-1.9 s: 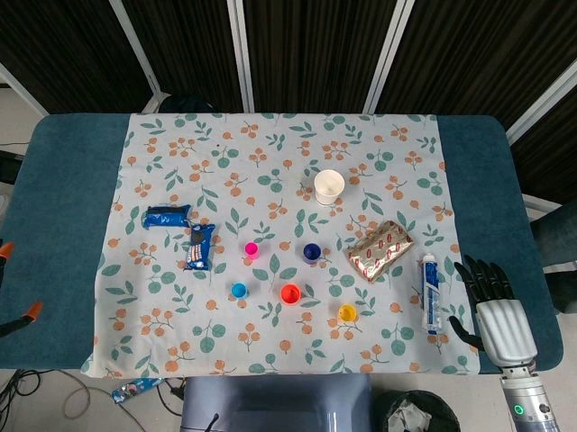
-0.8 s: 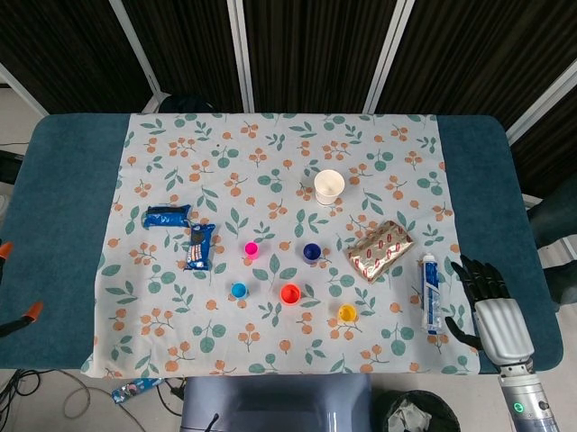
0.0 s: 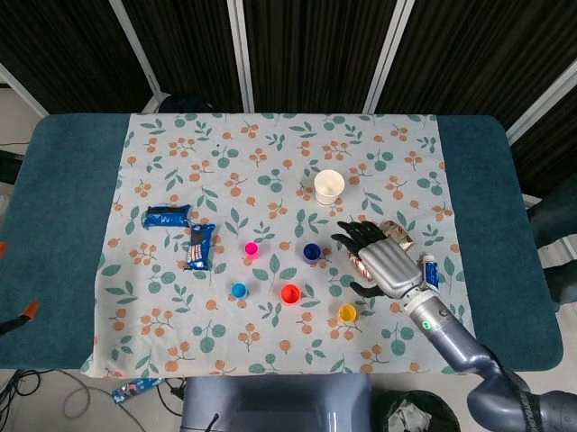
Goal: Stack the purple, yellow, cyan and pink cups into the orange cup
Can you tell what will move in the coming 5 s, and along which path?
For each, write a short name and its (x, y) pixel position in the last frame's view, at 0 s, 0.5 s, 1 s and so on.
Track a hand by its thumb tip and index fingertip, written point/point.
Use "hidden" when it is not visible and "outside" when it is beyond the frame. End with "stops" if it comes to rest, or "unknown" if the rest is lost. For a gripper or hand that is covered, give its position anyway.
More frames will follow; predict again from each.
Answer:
purple cup: (312, 253) (312, 253) (312, 253) (312, 253) (312, 253) (311, 254) (307, 262) (299, 283) (291, 295) stops
right robot hand: (352, 284)/(333, 237) (305, 277)/(289, 241) (302, 266)/(290, 234) (309, 266)/(299, 238) (314, 265)/(306, 242) (314, 264)/(307, 244) (310, 273)/(303, 252) (303, 294)/(293, 273) (296, 306)/(285, 285) (294, 302)/(285, 281) (299, 305)/(280, 270)

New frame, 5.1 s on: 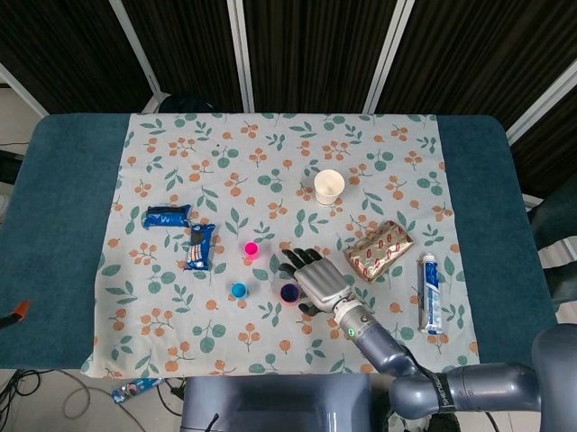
yellow cup: hidden (347, 313) (347, 313) (347, 313) (348, 312) (349, 311) (324, 301) (298, 297) (292, 294) stops
right robot hand: (300, 306)/(279, 268) (329, 312)/(309, 275) (344, 322)/(328, 290) (348, 324)/(337, 300) (350, 322)/(341, 302) (351, 323)/(342, 303) (327, 312)/(317, 292) (301, 308)/(291, 288) (294, 305)/(285, 285) (296, 305)/(284, 282) (313, 303)/(295, 266)

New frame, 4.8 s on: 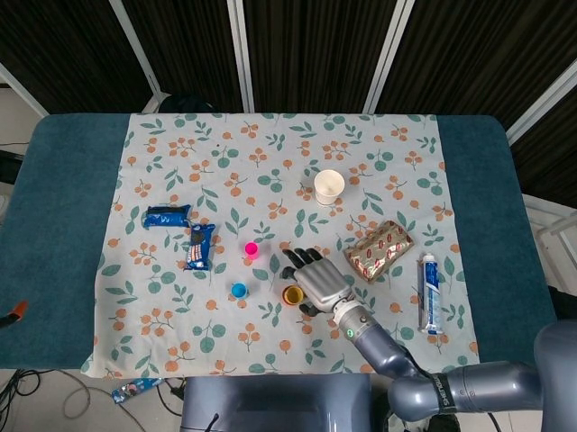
cyan cup: (239, 291) (239, 291) (239, 291) (239, 291) (239, 291) (239, 291) (239, 291) (239, 291) (238, 291) (239, 292) (256, 289)
left robot hand: (25, 301)/(0, 245) (31, 302)/(0, 245) (93, 302)/(88, 244) (155, 302)/(172, 246) (208, 302)/(231, 257) (229, 302)/(250, 267) (229, 300)/(247, 272) (231, 301)/(246, 276) (232, 299)/(245, 280) (233, 298)/(245, 281) (251, 295)/(263, 278)
right robot hand: (301, 306)/(283, 276) (338, 296)/(319, 245) (392, 313)/(387, 260) (435, 327)/(441, 273) (432, 328)/(439, 274) (435, 326)/(443, 273) stops

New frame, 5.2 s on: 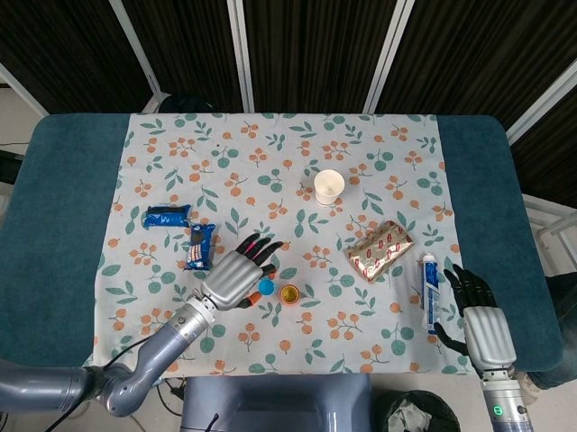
cyan cup: (266, 287) (286, 292) stops
left robot hand: (261, 293)/(273, 276) (279, 298)/(294, 281) (278, 300)/(294, 282) (258, 296)/(287, 253) (231, 261)/(249, 223) (238, 267)/(255, 233) (245, 263)/(258, 236) (249, 261)/(259, 241) stops
right robot hand: (437, 324)/(445, 270) (439, 322)/(448, 269) (439, 322)/(449, 269) (441, 322)/(451, 268) (438, 324)/(448, 271) (440, 322)/(451, 269) (442, 322)/(453, 268) stops

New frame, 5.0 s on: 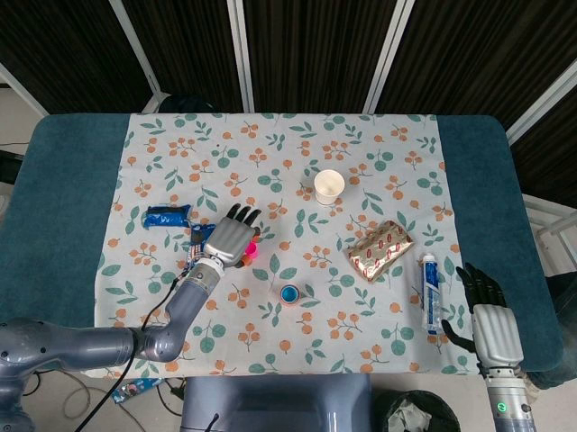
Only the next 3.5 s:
pink cup: (251, 249) (258, 247) (286, 269) (293, 286) (289, 288) (289, 292) stops
left robot hand: (249, 257)/(257, 239) (254, 255)/(263, 238) (282, 276)/(294, 258) (289, 293)/(301, 276) (284, 296)/(298, 279) (283, 300)/(299, 279) (276, 303)/(308, 263) (214, 277)/(232, 226)

